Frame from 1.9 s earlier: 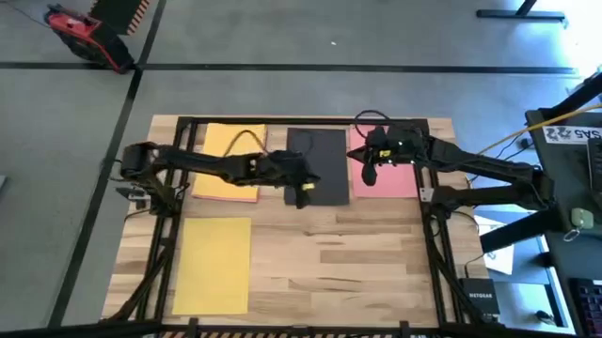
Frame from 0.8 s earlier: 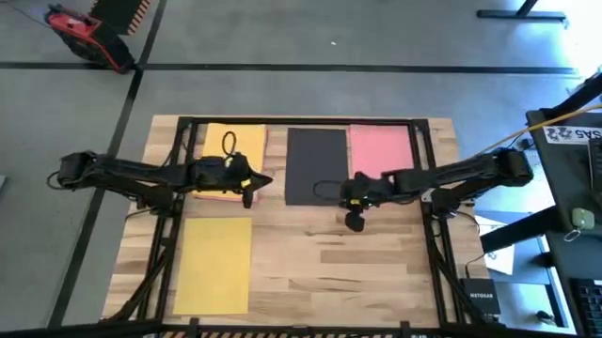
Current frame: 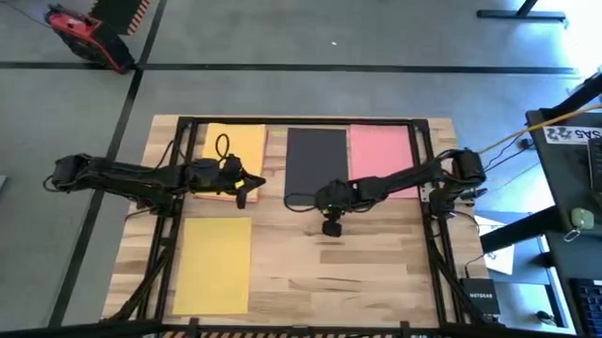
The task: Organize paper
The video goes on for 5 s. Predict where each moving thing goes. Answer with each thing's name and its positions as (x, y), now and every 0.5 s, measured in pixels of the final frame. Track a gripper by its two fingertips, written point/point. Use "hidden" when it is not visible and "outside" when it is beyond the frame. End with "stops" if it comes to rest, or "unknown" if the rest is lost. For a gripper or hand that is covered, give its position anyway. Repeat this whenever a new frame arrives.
left gripper: (266, 181)/(266, 179) (265, 182)/(265, 180) (265, 182)/(265, 180) (265, 182)/(265, 180) (265, 182)/(265, 180) (263, 188)/(263, 186) (252, 199)/(252, 197) (239, 202)/(239, 199) (231, 203)/(231, 197) stops
right gripper: (327, 207)/(327, 203) (326, 203)/(326, 198) (326, 201)/(326, 194) (326, 198)/(326, 192) (326, 197)/(326, 191) (325, 196)/(325, 190) (323, 195)/(324, 188) stops

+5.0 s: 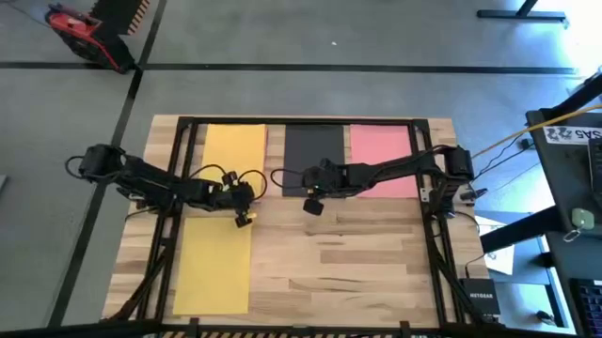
right gripper: (321, 192)/(323, 185) (321, 192)/(323, 185) (321, 192)/(323, 185) (321, 192)/(323, 185) (321, 191)/(324, 184) (321, 191)/(324, 183) (321, 191)/(324, 183) (322, 190)/(325, 181) (326, 187)/(329, 178) (329, 183)/(332, 175) (331, 182)/(333, 173)

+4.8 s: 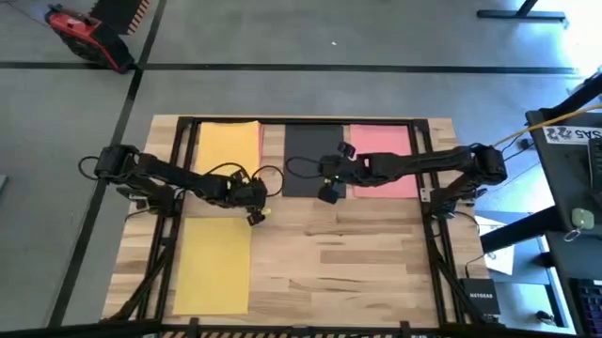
left gripper: (221, 195)/(222, 192) (223, 195)/(224, 192) (225, 194)/(226, 190) (226, 191)/(227, 188) (227, 189)/(228, 185) (226, 185)/(227, 181) stops
right gripper: (331, 181)/(334, 173) (330, 182)/(333, 175) (333, 183)/(335, 176) (339, 183)/(341, 177) (346, 183)/(348, 178) stops

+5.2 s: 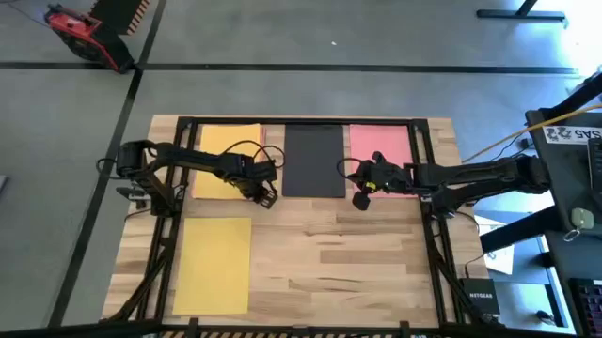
golden yellow paper sheet: (227, 161) (225, 159) (223, 158) (223, 159) (223, 159) (223, 159) (225, 162) (232, 172) stops
left gripper: (225, 181)/(227, 178) (223, 178)/(225, 175) (221, 176)/(223, 173) (221, 177)/(223, 174) (219, 175)/(221, 172) (219, 178)/(221, 174) (219, 182)/(222, 178) (220, 194)/(224, 190) (220, 207)/(224, 203) (218, 222)/(222, 216) (216, 237)/(221, 231)

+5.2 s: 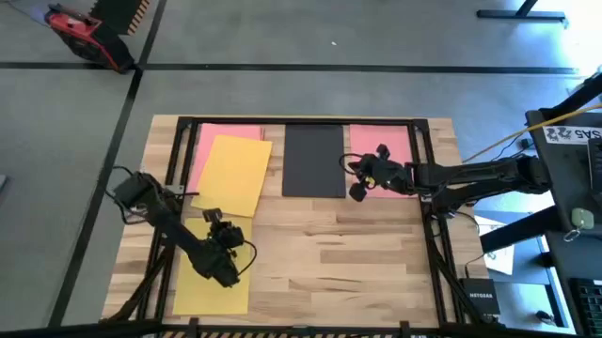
golden yellow paper sheet: (232, 175) (232, 175) (232, 175) (232, 175) (232, 175) (231, 178) (230, 193) stops
left gripper: (215, 242)/(221, 237) (222, 243)/(228, 238) (216, 238)/(222, 233) (222, 236)/(228, 230) (223, 229)/(229, 224) (220, 231)/(226, 226) (214, 261)/(220, 256) (215, 295)/(220, 291) (235, 256)/(238, 252) (258, 197)/(259, 194) (263, 177)/(263, 175)
right gripper: (347, 167)/(350, 162) (350, 162)/(353, 158) (350, 162)/(353, 158) (349, 164)/(352, 160) (350, 164)/(353, 159) (348, 165)/(351, 160) (345, 172)/(347, 168) (341, 182)/(342, 179) (336, 188)/(336, 185) (331, 192)/(331, 190) (315, 177)/(315, 175)

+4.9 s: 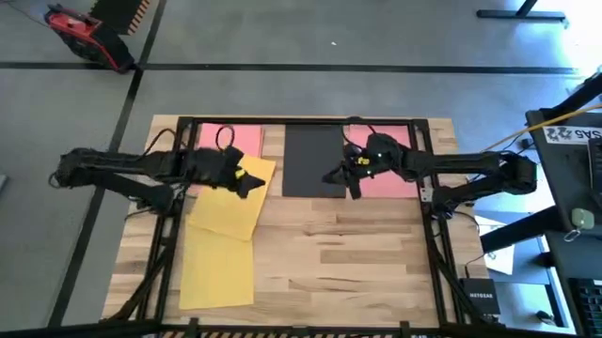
golden yellow paper sheet: (230, 193) (230, 193) (230, 193) (230, 193) (230, 193) (230, 196) (228, 202) (228, 207) (232, 213) (236, 219) (239, 223)
left gripper: (265, 183)/(265, 181) (256, 152)/(256, 150) (249, 135)/(249, 133) (249, 130)/(249, 128) (248, 125)/(248, 123) (248, 123)/(248, 122) (248, 124)/(248, 122) (248, 128)/(248, 126) (243, 144)/(245, 143) (239, 161)/(242, 159) (236, 174)/(240, 172)
right gripper: (322, 180)/(322, 178) (288, 164)/(288, 162) (277, 167)/(275, 164) (274, 169)/(272, 162) (272, 170)/(269, 160) (270, 174)/(267, 165) (268, 179)/(265, 173) (267, 185)/(264, 182) (273, 192)/(270, 190) (279, 200)/(275, 197) (283, 206)/(279, 204)

